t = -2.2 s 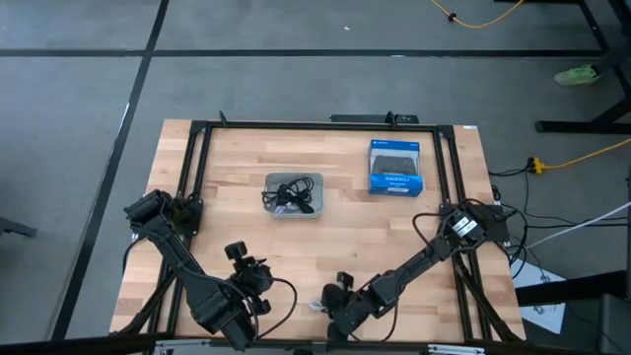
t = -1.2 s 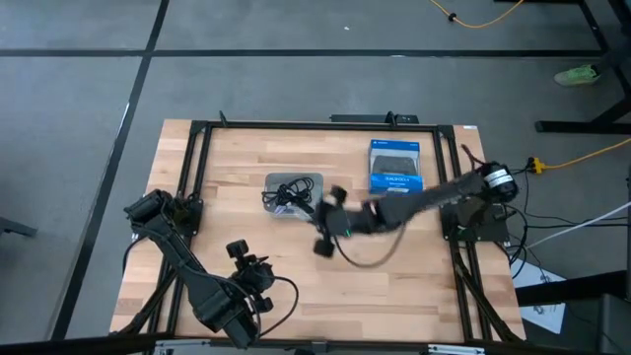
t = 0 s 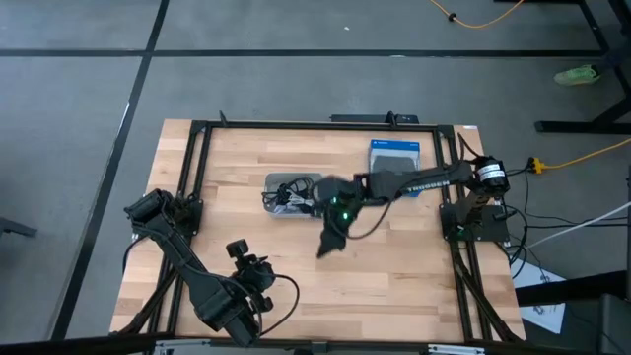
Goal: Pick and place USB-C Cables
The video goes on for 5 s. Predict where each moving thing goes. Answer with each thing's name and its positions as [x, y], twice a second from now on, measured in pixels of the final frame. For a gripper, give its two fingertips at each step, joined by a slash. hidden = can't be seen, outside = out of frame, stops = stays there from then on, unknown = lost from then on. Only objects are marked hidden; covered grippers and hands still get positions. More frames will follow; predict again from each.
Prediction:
robot's left gripper: [268, 257]/[271, 263] [269, 259]/[271, 265] [272, 250]/[274, 257] [292, 259]/[290, 265] [280, 232]/[280, 238] [265, 213]/[265, 219] [252, 208]/[251, 214] [251, 209]/[249, 215] [250, 213]/[248, 219] [250, 211]/[248, 216] [251, 205]/[250, 211]
robot's right gripper: [319, 258]/[320, 252] [346, 310]/[341, 296] [400, 304]/[389, 289] [404, 279]/[395, 265] [418, 267]/[409, 253] [422, 263]/[413, 249] [419, 265]/[410, 251] [422, 266]/[412, 253] [424, 268]/[413, 256] [418, 264]/[409, 251] [397, 239]/[392, 225]

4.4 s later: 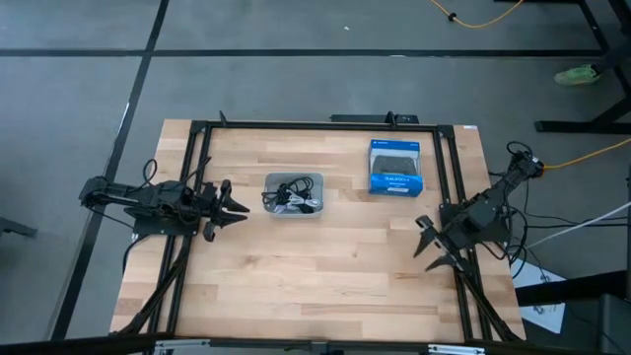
robot's right gripper: [425, 271]/[415, 258] [401, 247]/[395, 234] [390, 217]/[389, 204] [389, 211]/[389, 198] stops

